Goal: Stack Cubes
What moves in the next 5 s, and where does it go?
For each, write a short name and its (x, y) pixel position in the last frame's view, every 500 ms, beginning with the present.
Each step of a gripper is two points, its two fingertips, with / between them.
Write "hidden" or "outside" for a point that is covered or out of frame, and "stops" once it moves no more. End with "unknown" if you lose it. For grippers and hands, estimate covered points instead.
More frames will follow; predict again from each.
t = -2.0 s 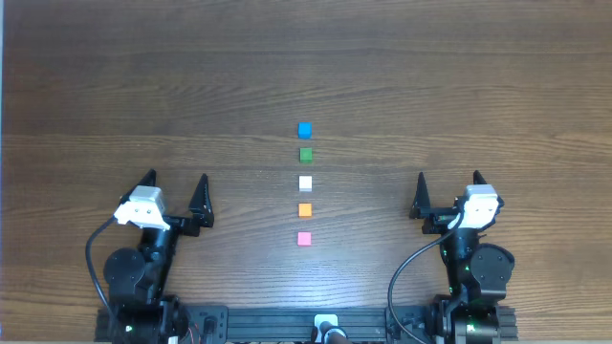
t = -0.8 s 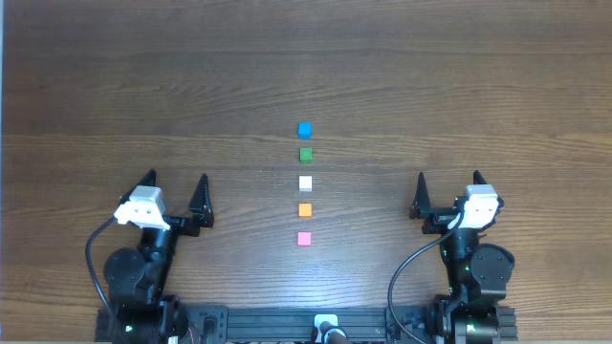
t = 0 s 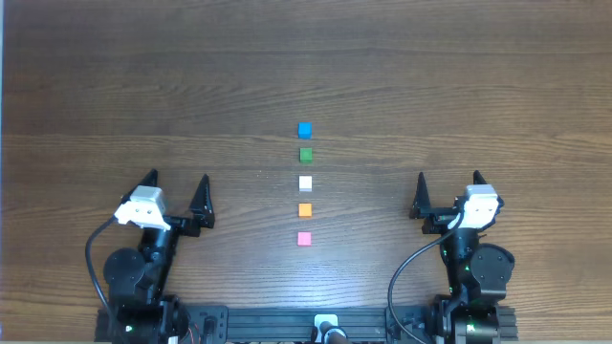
robot's left gripper: (158, 172)/(205, 177) (178, 160)/(224, 175) (223, 174)/(264, 178) (272, 204)/(316, 201) (289, 236)/(333, 234) (284, 246)/(326, 239) (285, 248)/(324, 242) (286, 247)/(323, 244) (288, 242)/(323, 242) (291, 242)/(319, 242) (293, 242)/(315, 243)

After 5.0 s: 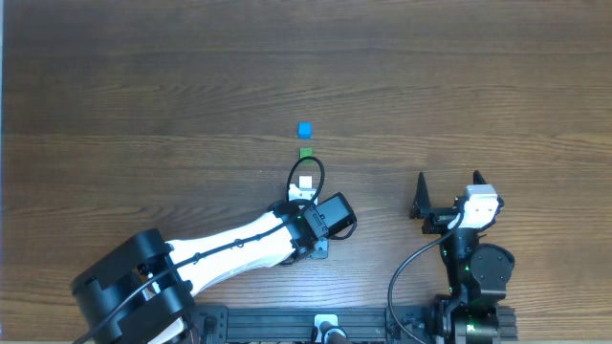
robot's left gripper: (293, 242)/(315, 243) (298, 242)/(310, 243) (300, 242)/(309, 243) (300, 230)/(310, 230) (308, 177)/(319, 176) (302, 178)/(312, 177) (302, 182)/(312, 182) stops

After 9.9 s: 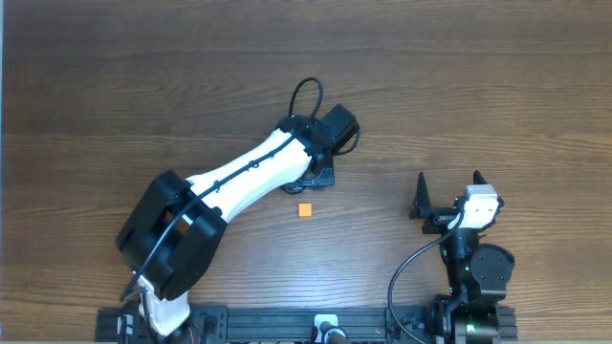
robot's left gripper: (301, 182)/(311, 181) (300, 181)/(312, 181) (290, 183)/(324, 181) (288, 218)/(323, 215) (288, 221)/(320, 217) (293, 217)/(319, 215) (299, 216)/(312, 214) (299, 217)/(309, 216) (304, 196)/(314, 195) (303, 173)/(313, 173) (304, 177)/(314, 177)

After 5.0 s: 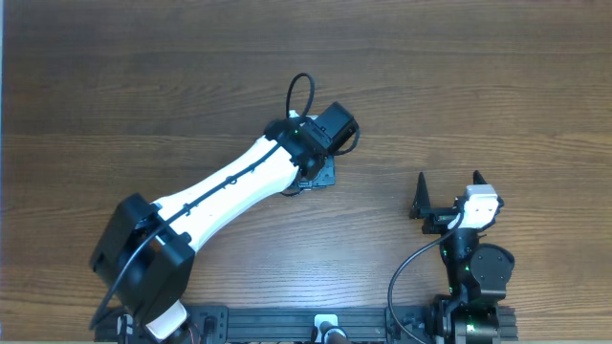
robot's left gripper: (304, 177)/(314, 177) (301, 178)/(311, 178) (301, 180)/(311, 179) (301, 181)/(312, 180) (301, 181)/(311, 181) (301, 182)/(312, 182) (298, 183)/(315, 182) (289, 177)/(333, 174) (245, 106)/(294, 91) (119, 99)/(173, 83) (125, 172)/(177, 169)

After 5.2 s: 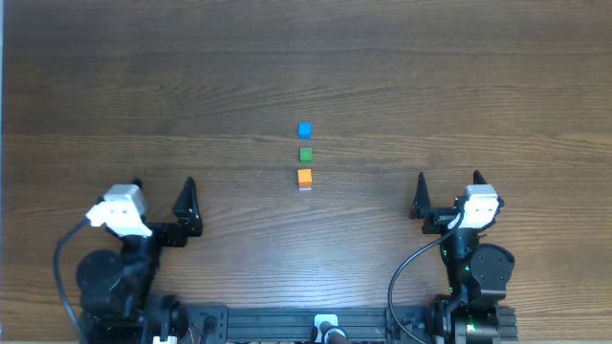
robot's left gripper: (141, 180)/(190, 180) (161, 177)/(206, 182) (170, 171)/(216, 181) (167, 169)/(217, 183) stops
robot's right gripper: (422, 174)/(473, 172) (422, 174)/(473, 171) (422, 174)/(473, 172) (422, 174)/(473, 172) (422, 174)/(473, 171) (407, 176)/(456, 166) (406, 178)/(460, 150) (379, 109)/(430, 79) (279, 97)/(328, 78) (285, 113)/(330, 105) (288, 128)/(331, 124)

